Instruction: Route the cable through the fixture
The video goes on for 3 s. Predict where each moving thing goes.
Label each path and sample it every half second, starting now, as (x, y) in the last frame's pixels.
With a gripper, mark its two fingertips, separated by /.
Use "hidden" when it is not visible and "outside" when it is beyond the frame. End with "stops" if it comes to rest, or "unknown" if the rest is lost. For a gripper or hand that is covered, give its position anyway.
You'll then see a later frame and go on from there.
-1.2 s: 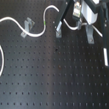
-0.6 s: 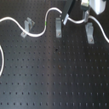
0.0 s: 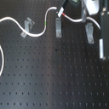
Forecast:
robot gripper: (83, 22)/(85, 22) (81, 29)/(83, 28) (83, 28)/(85, 28) (85, 28)/(87, 27) (83, 29)/(86, 28) (82, 31)/(84, 30) (81, 32)/(83, 32)

